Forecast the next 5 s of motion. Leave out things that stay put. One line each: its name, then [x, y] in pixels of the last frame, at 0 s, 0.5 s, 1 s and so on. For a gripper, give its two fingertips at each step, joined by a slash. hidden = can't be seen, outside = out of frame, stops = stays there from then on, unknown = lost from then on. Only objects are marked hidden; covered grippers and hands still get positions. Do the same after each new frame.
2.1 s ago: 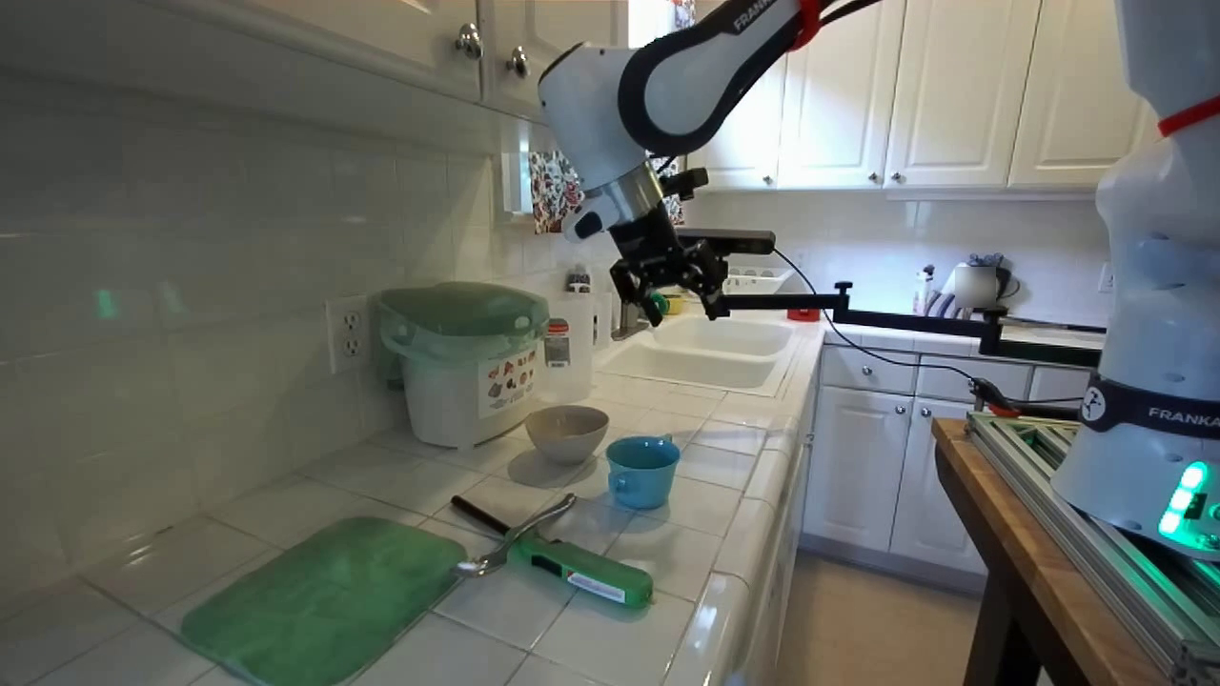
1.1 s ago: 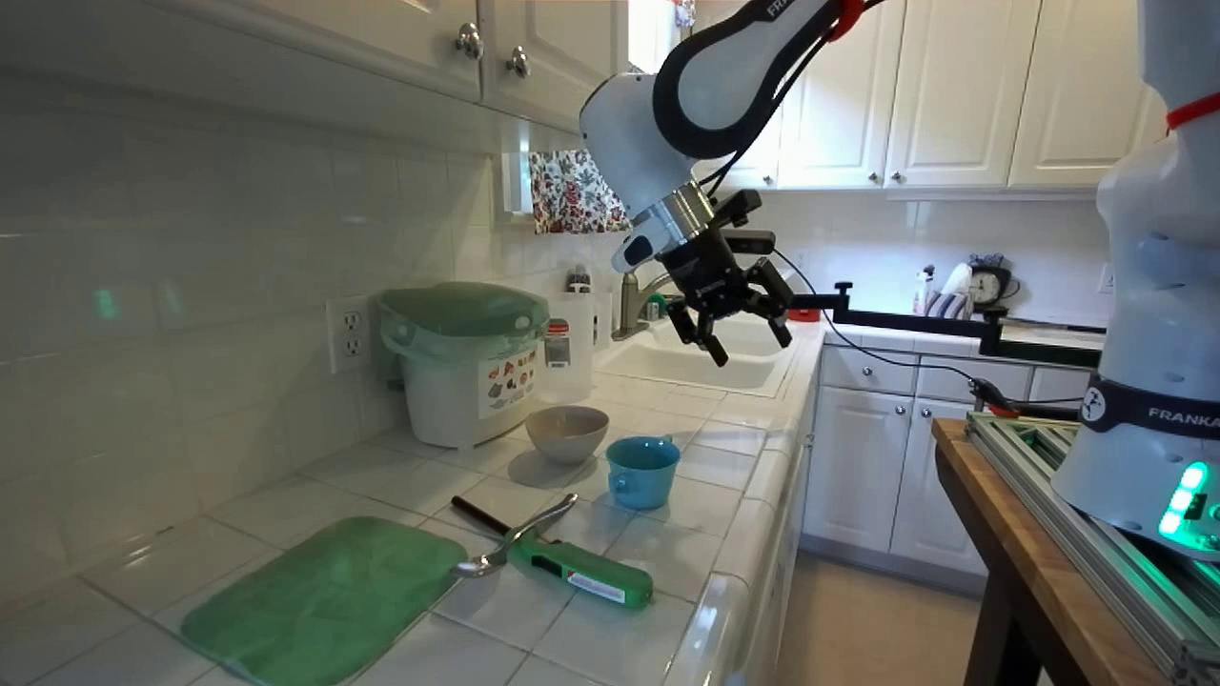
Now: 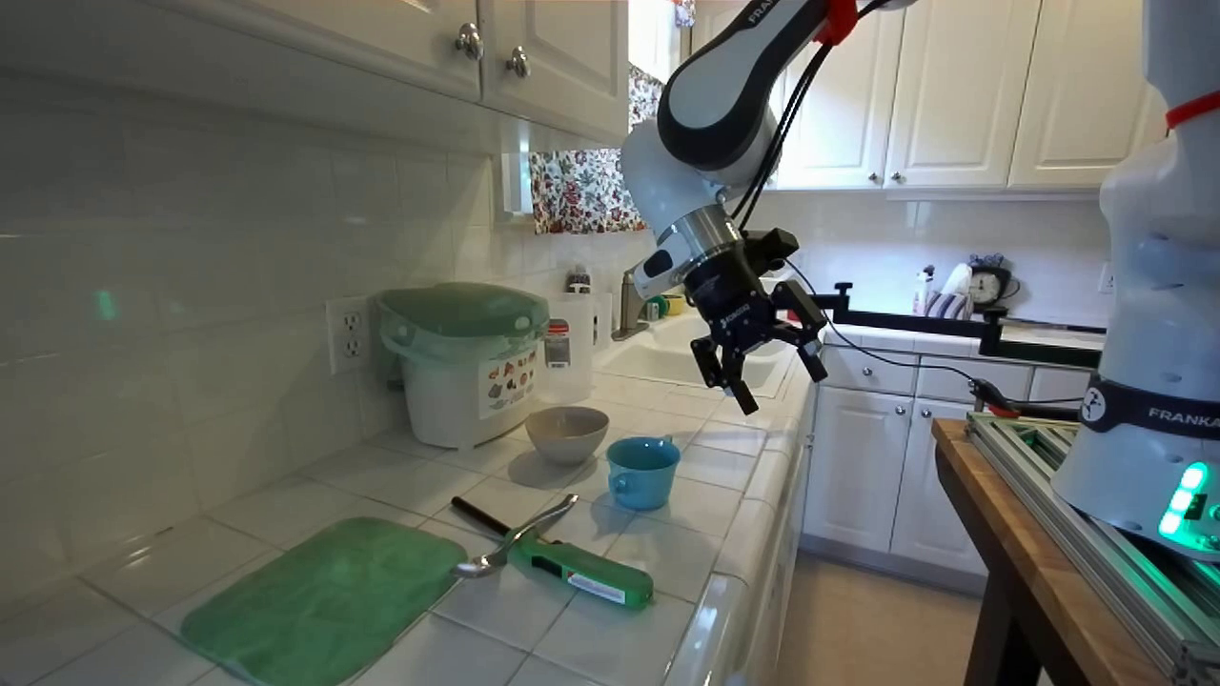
gripper: [753, 412]/[817, 383] [749, 412]/[813, 384] [684, 435]/[751, 425] [640, 452]/[711, 452] [580, 467]/[650, 481] [560, 470]/[626, 491] [536, 451]/[598, 476] [525, 453]/[583, 481] [515, 467]/[568, 495] [527, 482]/[580, 506] [527, 486]/[578, 511]

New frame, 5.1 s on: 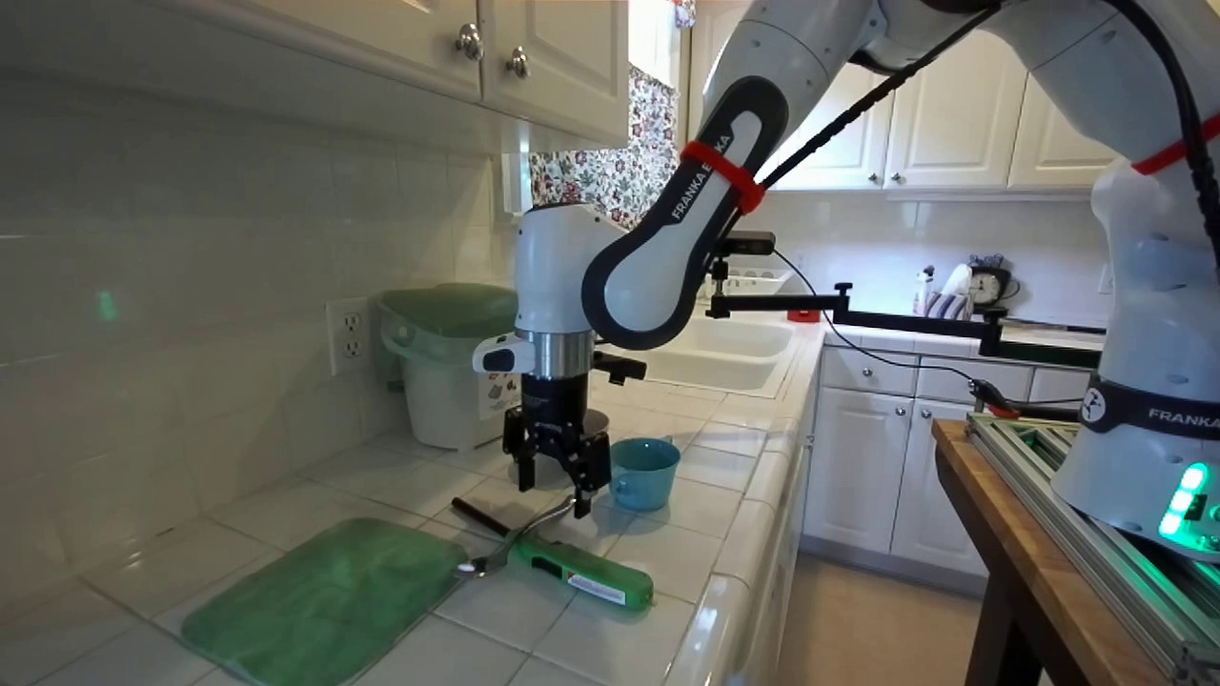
metal spoon: [515, 537] [515, 537] [512, 537] [508, 538] [501, 530] [488, 491] [491, 435] [516, 413] [542, 411] [557, 398] [569, 381]
gripper: [528, 488]/[579, 512] [535, 502]/[584, 525] [543, 513]/[563, 522] [549, 516]/[560, 521] [542, 512]/[554, 517] [531, 475]/[541, 481] [537, 415]/[547, 420] [564, 406]/[571, 411] [591, 413]/[595, 420] [607, 401]/[609, 408] [609, 398]/[612, 405]

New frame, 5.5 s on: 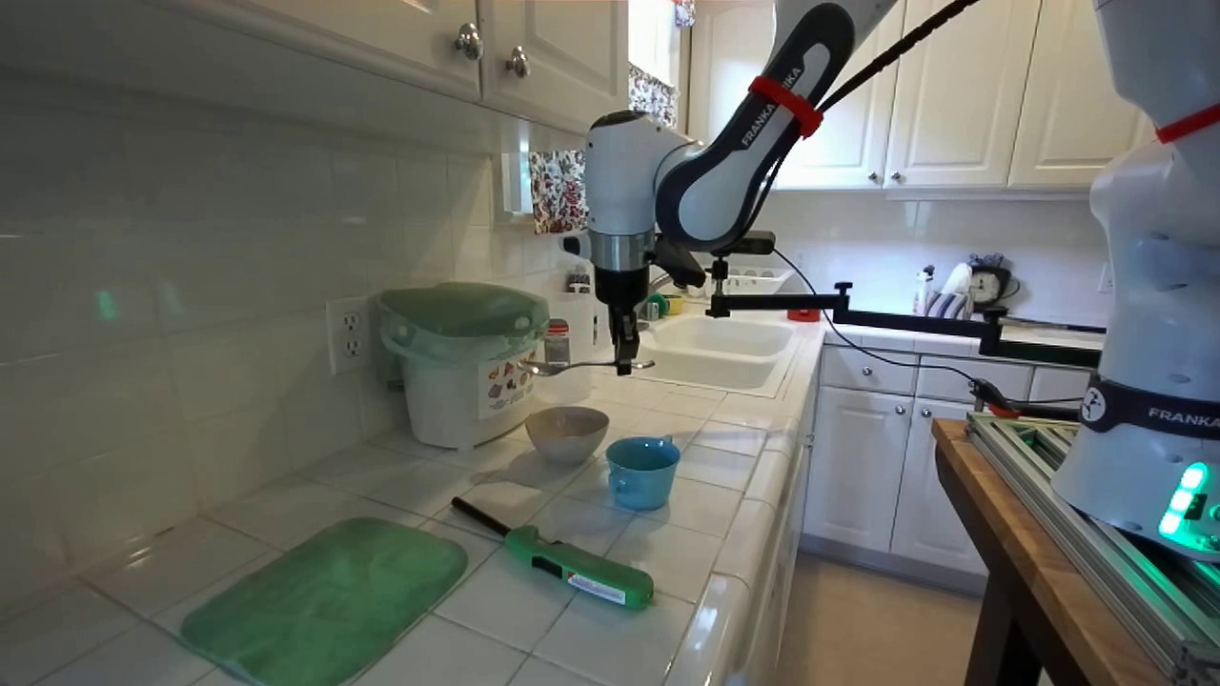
metal spoon: [579, 366] [596, 368] [610, 374] [618, 380] [619, 382] [614, 378] [608, 376] [605, 382] [602, 380] [602, 384] [598, 392]
gripper: [621, 365]/[623, 372] [638, 363]/[640, 371] [654, 361]/[657, 369] [659, 363]/[663, 371] [659, 362]/[664, 370] [648, 361]/[653, 370] [648, 349]/[653, 357] [640, 359]/[646, 367] [636, 344]/[643, 352] [634, 350]/[641, 358] [627, 352]/[635, 358]

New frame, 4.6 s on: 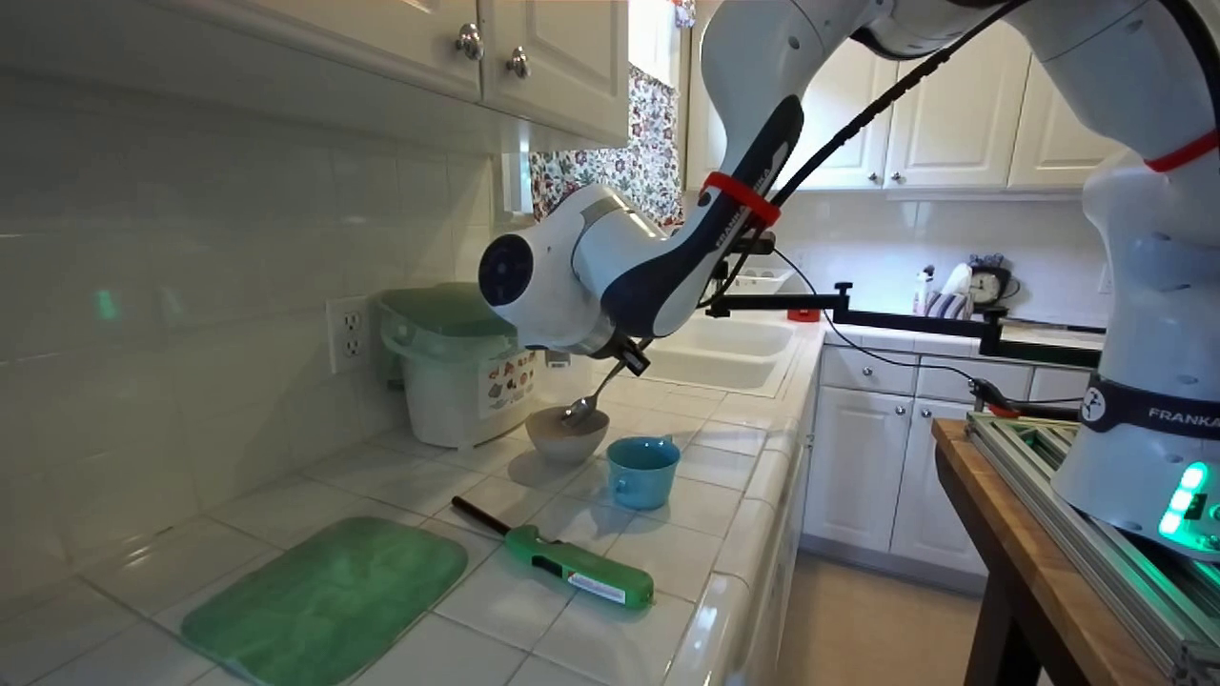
metal spoon: [602, 385] [597, 394] [599, 400] [593, 404] [585, 410] [583, 415] [577, 420] [571, 423] [558, 431] [538, 441] [522, 448]
grey bowl: [566, 433] [566, 433] [566, 433] [563, 436] [555, 442] [555, 442] [549, 448] [548, 449] [534, 454] [509, 461] [491, 466]
gripper: [632, 350]/[639, 357] [626, 352]/[634, 359] [624, 360]/[632, 366] [615, 365]/[624, 371] [606, 375]/[615, 380] [601, 384]/[610, 389] [592, 401]/[601, 405] [578, 409]/[587, 413] [570, 424]/[578, 429] [554, 443]/[563, 448] [543, 447]/[551, 452]

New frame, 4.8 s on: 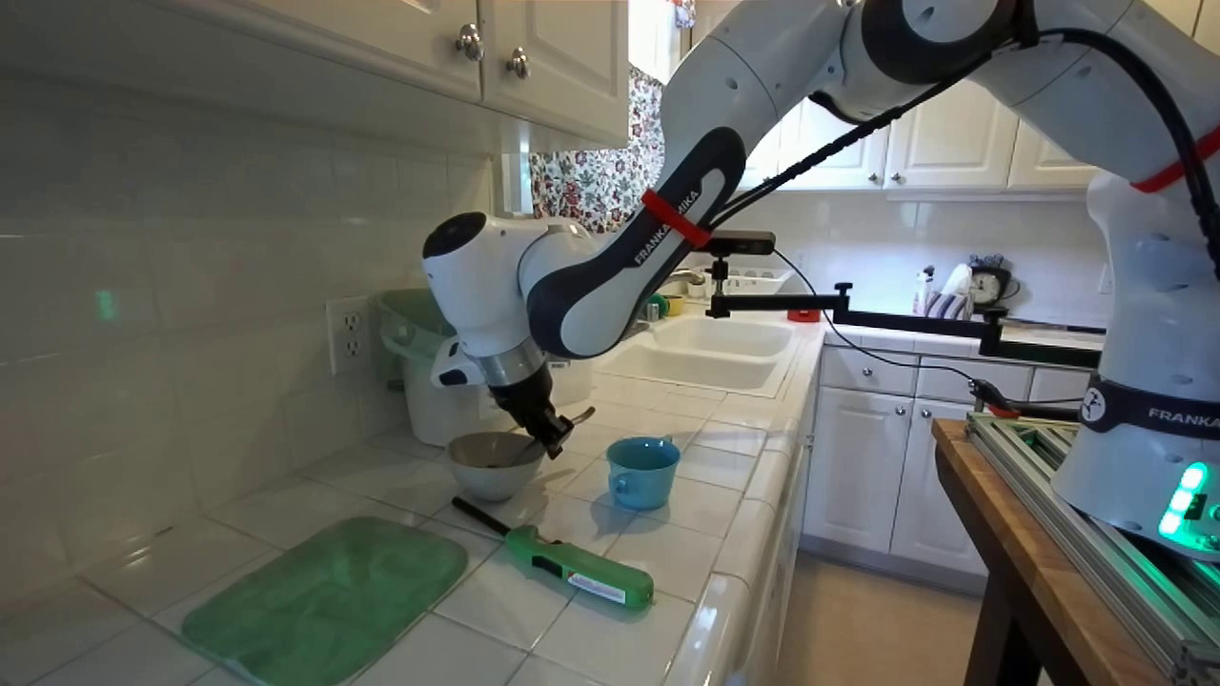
gripper: [547, 447]/[555, 452] [535, 446]/[552, 459] [544, 379]/[577, 405] [558, 367]/[594, 391] [573, 376]/[611, 396] [573, 373]/[608, 395] [560, 378]/[592, 404] [548, 381]/[576, 414] [537, 367]/[563, 401] [531, 374]/[559, 406] [526, 384]/[557, 414]

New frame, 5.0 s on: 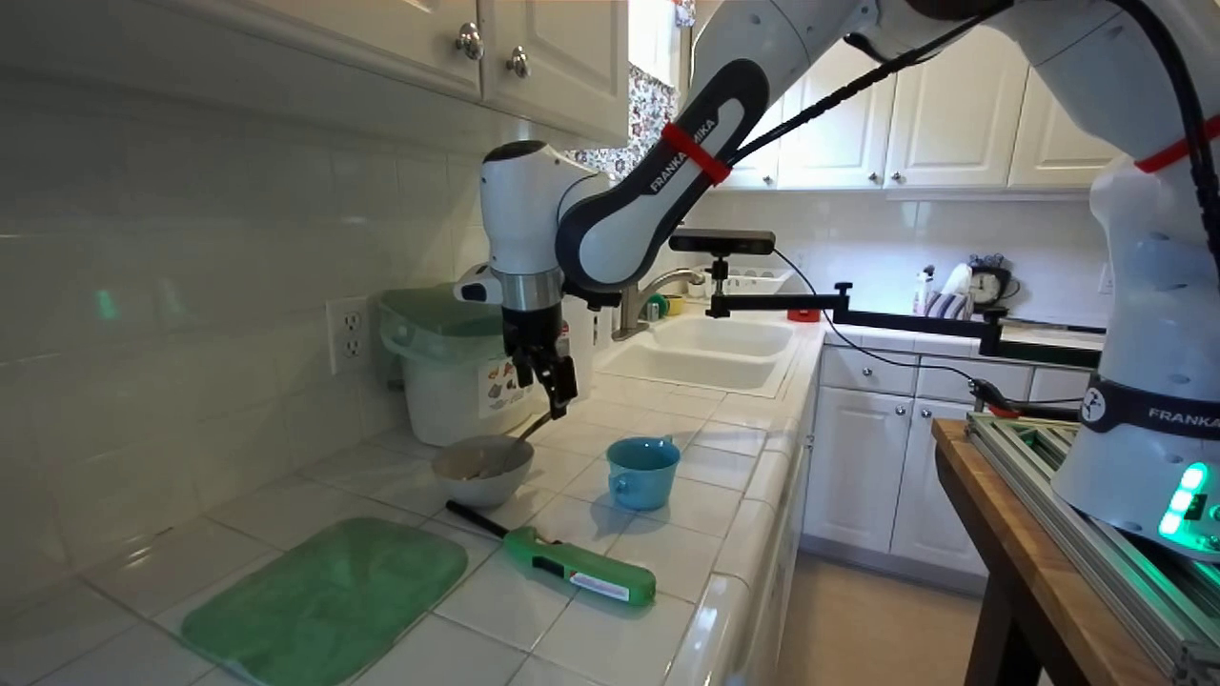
gripper: [526, 384]/[557, 414] [528, 392]/[558, 419] [535, 407]/[552, 420] [543, 419]/[549, 423] [541, 418]/[544, 420] [539, 413]/[541, 415] [546, 411]/[548, 413] [549, 410]/[552, 413] [536, 398]/[558, 416] [526, 387]/[560, 413] [558, 401]/[597, 426]

